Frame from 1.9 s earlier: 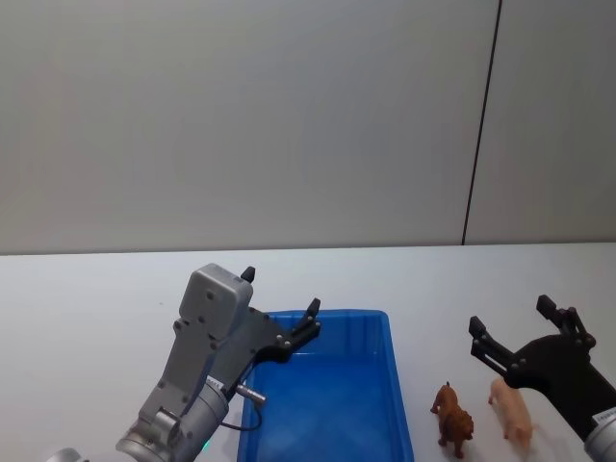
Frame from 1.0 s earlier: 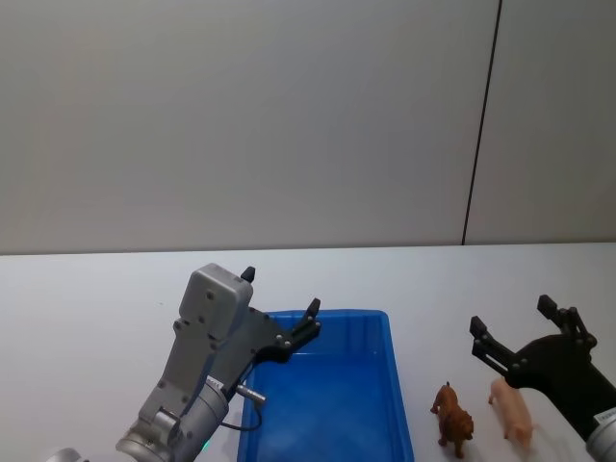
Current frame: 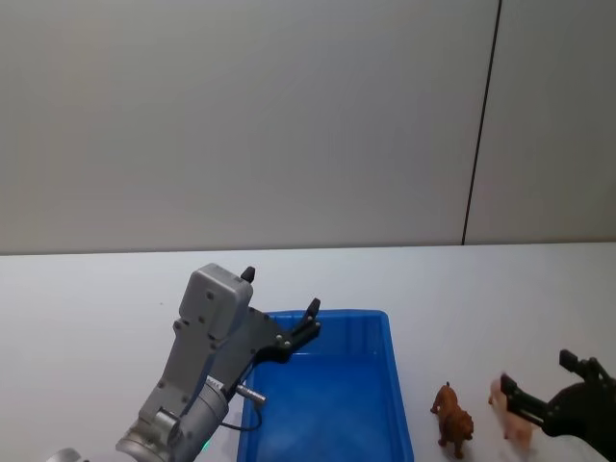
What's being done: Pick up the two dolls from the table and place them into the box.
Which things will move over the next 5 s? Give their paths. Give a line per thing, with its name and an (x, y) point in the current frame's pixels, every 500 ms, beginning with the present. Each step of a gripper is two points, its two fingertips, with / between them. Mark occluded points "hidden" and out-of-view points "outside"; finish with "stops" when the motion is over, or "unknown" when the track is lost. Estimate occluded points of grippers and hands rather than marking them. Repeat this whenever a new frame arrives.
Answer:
pink toy pig: (511, 411) (511, 411) (511, 408) (511, 406) (507, 386) (486, 348) (431, 318) (345, 368) (306, 414) stops
robot's right gripper: (504, 381)/(559, 356) (498, 407)/(550, 385) (490, 424)/(541, 403) (491, 423)/(528, 410) (498, 407)/(517, 401) (481, 358)/(500, 350) (427, 321)/(444, 309) (366, 338)/(390, 317) (364, 348)/(405, 310) (412, 361)/(456, 326) (433, 397)/(478, 364)

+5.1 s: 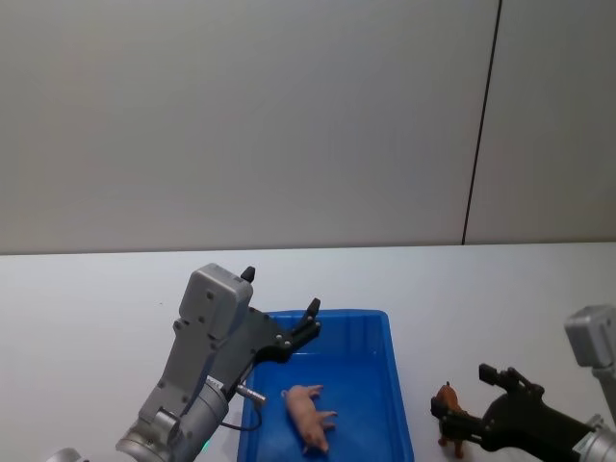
pink toy pig: (308, 417) (308, 417) (308, 417) (308, 417) (308, 417) (308, 417) (295, 416) (276, 414) stops
brown toy lion: (452, 419) (452, 419) (455, 413) (455, 395) (430, 368) (389, 339) (310, 403) (305, 408) stops
robot's left gripper: (250, 271)/(312, 301) (250, 271)/(312, 301) (250, 271)/(312, 301) (250, 271)/(312, 301) (250, 271)/(312, 301) (250, 271)/(312, 301) (250, 271)/(312, 301) (250, 271)/(312, 301) (249, 272)/(310, 303) (212, 290)/(274, 320) (158, 332)/(221, 360)
robot's right gripper: (434, 404)/(479, 371) (437, 429)/(483, 398) (443, 427)/(476, 407) (449, 414)/(469, 402) (433, 365)/(454, 350) (384, 336)/(404, 319) (356, 353)/(392, 320) (398, 357)/(441, 322) (439, 365)/(483, 331) (451, 367)/(496, 333) (455, 368)/(500, 334)

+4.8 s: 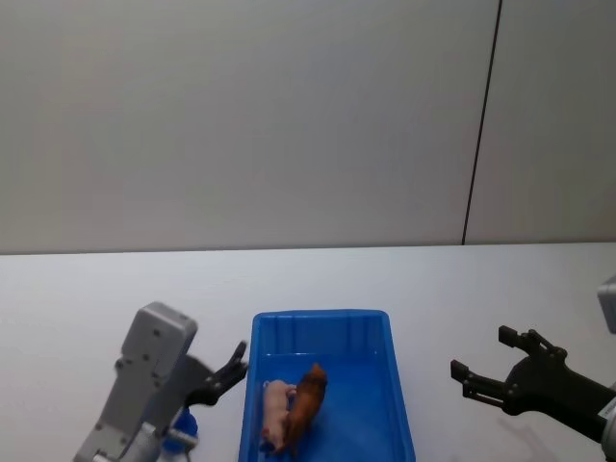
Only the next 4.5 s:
brown toy lion: (305, 408) (305, 408) (305, 408) (305, 408) (305, 408) (305, 408) (305, 408) (322, 420) (349, 438) (350, 440)
blue toy duck: (177, 426) (177, 426) (177, 426) (177, 426) (177, 425) (179, 406) (206, 361) (264, 353) (307, 393) (328, 404)
robot's left gripper: (176, 315)/(238, 344) (140, 358)/(202, 384) (141, 388)/(201, 413) (149, 402)/(205, 425) (162, 410)/(199, 425) (166, 400)/(191, 411) (189, 341)/(210, 351) (263, 289)/(304, 316) (297, 264)/(354, 304) (304, 253)/(362, 295)

